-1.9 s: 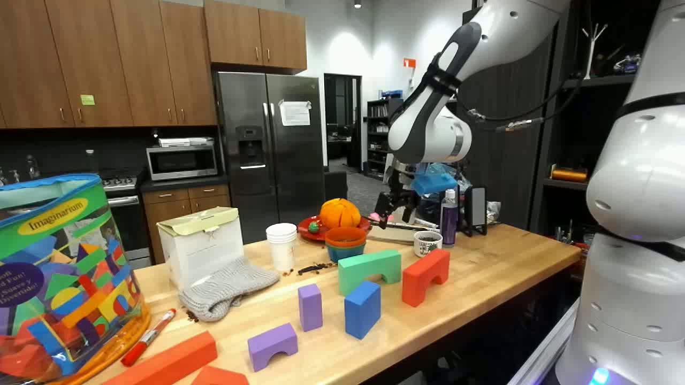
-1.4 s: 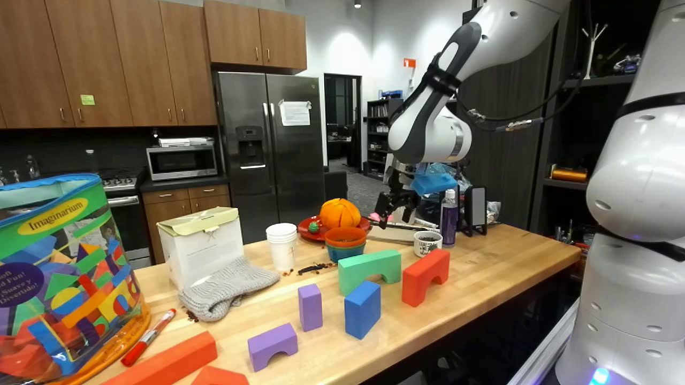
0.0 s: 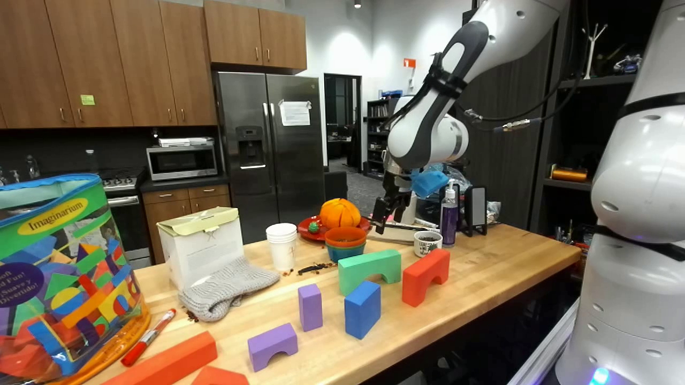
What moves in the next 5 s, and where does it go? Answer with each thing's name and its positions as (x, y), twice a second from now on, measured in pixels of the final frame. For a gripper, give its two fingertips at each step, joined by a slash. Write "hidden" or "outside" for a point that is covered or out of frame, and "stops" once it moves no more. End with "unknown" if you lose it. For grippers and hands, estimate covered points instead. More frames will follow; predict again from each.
gripper: (396, 222)/(380, 233) (397, 218)/(391, 232) (396, 218)/(403, 233) (397, 219)/(407, 233) (397, 219)/(406, 233) (395, 218)/(405, 232) (391, 211)/(405, 224) (394, 219)/(411, 232) (400, 233)/(419, 249) (397, 225)/(415, 241) (403, 231)/(425, 245)

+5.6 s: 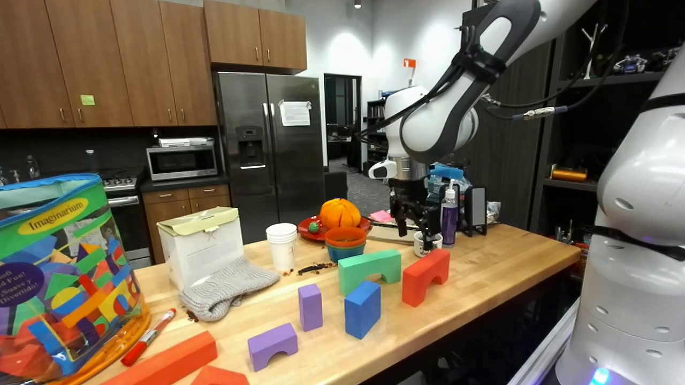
gripper: (404, 237)/(428, 250) (401, 237)/(422, 251) (401, 237)/(422, 252) (400, 236)/(422, 251) (402, 241)/(425, 254) (404, 253)/(429, 265) (403, 253)/(429, 265) (397, 240)/(421, 255) (394, 223)/(417, 238) (380, 223)/(404, 239) (370, 235)/(395, 251)

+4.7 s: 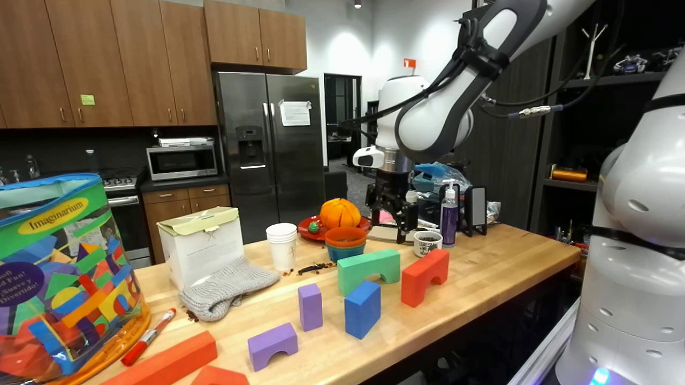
gripper: (375, 226)/(399, 243) (362, 243)/(389, 260) (347, 255)/(378, 273) (343, 259)/(376, 278) (344, 263)/(377, 282) (342, 269)/(377, 287) (343, 277)/(380, 294) (344, 284)/(382, 299) (341, 285)/(380, 300) (339, 292)/(376, 307) (347, 300)/(364, 307)

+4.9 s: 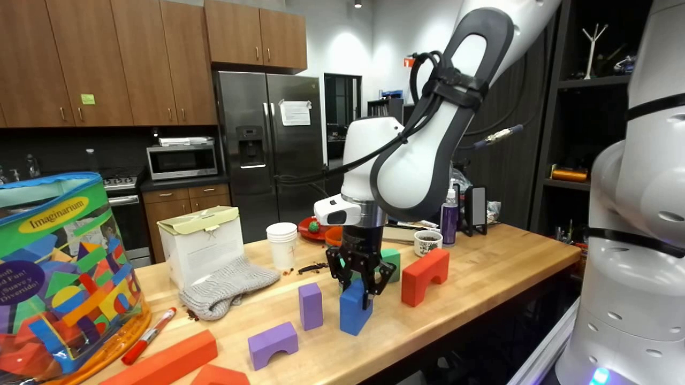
blue rectangular block: (356, 307) (355, 305) (348, 282) (348, 256) (357, 239) (367, 232) (372, 230) (374, 232) (371, 234) (370, 237) (367, 240)
gripper: (346, 300)/(365, 307) (347, 299)/(363, 305) (339, 277)/(355, 285) (341, 248)/(355, 256) (352, 232)/(364, 240) (361, 226)/(371, 234) (368, 224)/(377, 232) (370, 227)/(378, 235) (366, 228)/(374, 235) (365, 232)/(373, 239) (363, 235)/(371, 242)

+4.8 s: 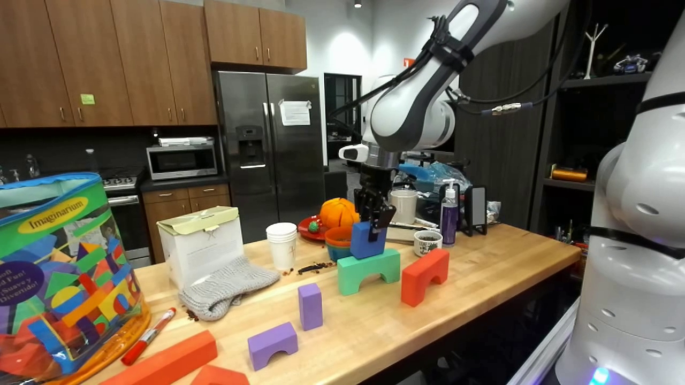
gripper: (363, 235)/(372, 241) (361, 234)/(371, 243) (357, 227)/(377, 243) (353, 225)/(372, 241) (345, 223)/(365, 241) (336, 227)/(358, 247) (324, 245)/(352, 265) (320, 270)/(356, 290) (314, 278)/(352, 297) (302, 273)/(339, 292) (288, 269)/(321, 291)

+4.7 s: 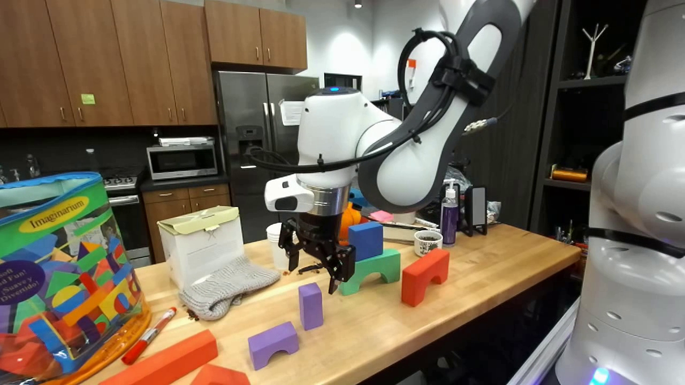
purple rectangular block: (310, 307) (310, 307) (310, 307) (310, 307) (310, 307) (310, 307) (309, 304) (306, 304) (314, 282) (323, 252) (330, 219)
gripper: (294, 270)/(330, 290) (288, 277)/(319, 298) (287, 291)/(316, 312) (293, 290)/(319, 313) (297, 288)/(320, 313) (300, 290)/(317, 312) (303, 297)/(312, 309) (302, 296)/(311, 308) (309, 279)/(317, 291) (318, 245)/(327, 257) (329, 213)/(337, 224)

